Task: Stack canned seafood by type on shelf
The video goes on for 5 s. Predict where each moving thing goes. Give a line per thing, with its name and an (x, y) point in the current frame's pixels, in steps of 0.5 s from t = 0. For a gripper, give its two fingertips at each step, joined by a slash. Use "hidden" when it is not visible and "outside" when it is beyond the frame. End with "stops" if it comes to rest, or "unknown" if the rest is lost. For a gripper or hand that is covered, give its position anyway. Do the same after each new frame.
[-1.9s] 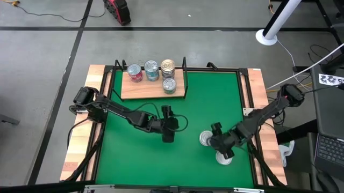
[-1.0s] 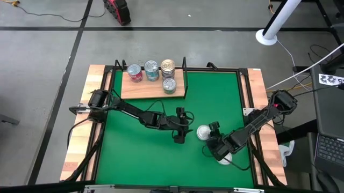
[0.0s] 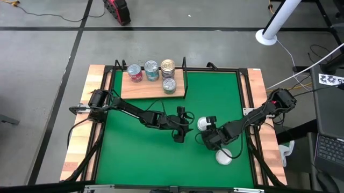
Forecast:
robot's left gripper: (194, 119)/(193, 129) (194, 119)/(193, 129) (194, 120)/(193, 130) (196, 118)/(198, 127) (198, 121)/(200, 129) (198, 118)/(200, 126) (198, 120)/(200, 128) (202, 125)/(203, 133) stops

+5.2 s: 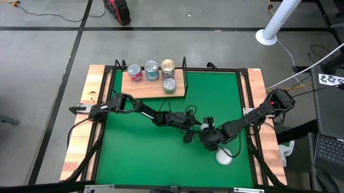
short silver can with green label: (206, 127) (207, 127) (210, 126) (209, 127) (207, 127) (204, 127) (202, 127) (194, 123) (177, 112) (165, 103) (158, 98)
robot's left gripper: (203, 125)/(202, 132) (203, 125)/(202, 132) (203, 124)/(202, 131) (203, 124)/(202, 132) (203, 124)/(202, 131) (202, 124)/(202, 132) (202, 123)/(202, 131) (198, 124)/(198, 128) (177, 108)/(178, 112) (160, 104)/(163, 106) (149, 94)/(151, 93)
robot's right gripper: (202, 134)/(202, 134) (201, 133)/(201, 133) (202, 139)/(202, 139) (207, 138)/(207, 138) (218, 125)/(218, 125) (216, 128)/(216, 127) (213, 130)/(213, 130) (217, 127)/(217, 127) (217, 125)/(217, 125) (213, 122)/(213, 122) (208, 124)/(208, 124)

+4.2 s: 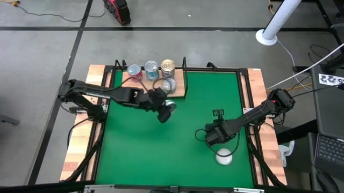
short silver can with green label: (169, 106) (163, 101) (156, 96) (149, 91) stops
robot's left gripper: (168, 105)/(170, 108) (157, 100)/(160, 101) (147, 93)/(149, 92) (147, 91)/(149, 88) (147, 90)/(150, 88) (145, 88)/(150, 85) (141, 86)/(147, 83) (142, 84)/(148, 83) (156, 89)/(161, 93) (171, 103)/(174, 109) (173, 105)/(176, 112)
robot's right gripper: (216, 124)/(216, 124) (210, 123)/(210, 123) (206, 124)/(206, 124) (206, 125)/(206, 125) (206, 125)/(206, 125) (206, 124)/(206, 124) (207, 125)/(207, 125) (211, 125)/(211, 125) (223, 127)/(223, 127) (229, 143)/(229, 143) (233, 152)/(234, 149)

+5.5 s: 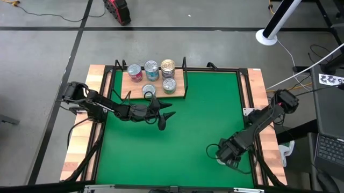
short silver can with green label: (224, 157) (222, 157) (210, 152) (187, 147) (180, 146) stops
robot's left gripper: (173, 105)/(176, 112) (173, 105)/(176, 112) (174, 107)/(176, 115) (174, 112)/(175, 121) (170, 129)/(169, 138) (177, 141)/(174, 149) (175, 144)/(171, 151) (176, 144)/(171, 150) (176, 142)/(171, 148) (176, 144)/(171, 149) (176, 144)/(173, 148)
robot's right gripper: (235, 158)/(237, 154) (234, 163)/(235, 160) (221, 154)/(221, 151) (194, 144)/(194, 141) (183, 133)/(184, 130) (185, 138)/(185, 136) (186, 142)/(185, 139) (186, 141)/(185, 138) (186, 143)/(185, 137) stops

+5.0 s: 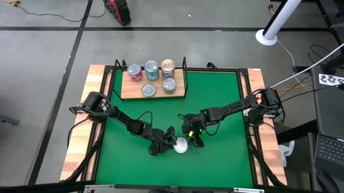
short silver can with green label: (181, 145) (180, 133) (179, 138) (178, 142) (176, 147) stops
robot's left gripper: (176, 144)/(173, 148) (177, 140)/(177, 140) (177, 140)/(177, 140) (173, 143)/(173, 144) (175, 140)/(174, 141) (175, 133)/(173, 139) (168, 134)/(167, 142) (169, 142)/(168, 152) (174, 140)/(173, 150) stops
robot's right gripper: (187, 144)/(186, 137) (197, 143)/(194, 136) (194, 139)/(192, 131) (191, 139)/(189, 132) (188, 141)/(186, 134) stops

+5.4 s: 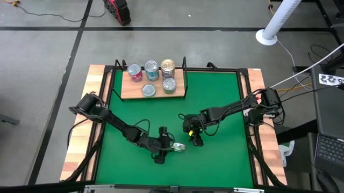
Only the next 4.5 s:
short silver can with green label: (178, 147) (178, 147) (164, 122) (154, 99) (149, 89) (148, 89) (149, 89) (149, 87) (149, 87) hidden
robot's left gripper: (175, 142)/(174, 150) (176, 143)/(175, 148) (164, 120)/(164, 125) (152, 93)/(153, 97) (147, 86)/(148, 91) (148, 86)/(148, 91) (149, 87)/(149, 94) (151, 87)/(151, 95) (155, 85)/(156, 93) (154, 81)/(156, 90)
robot's right gripper: (189, 141)/(187, 134) (189, 141)/(187, 134) (191, 141)/(189, 133) (200, 125)/(199, 116) (206, 120)/(205, 111) (206, 123)/(205, 114) stops

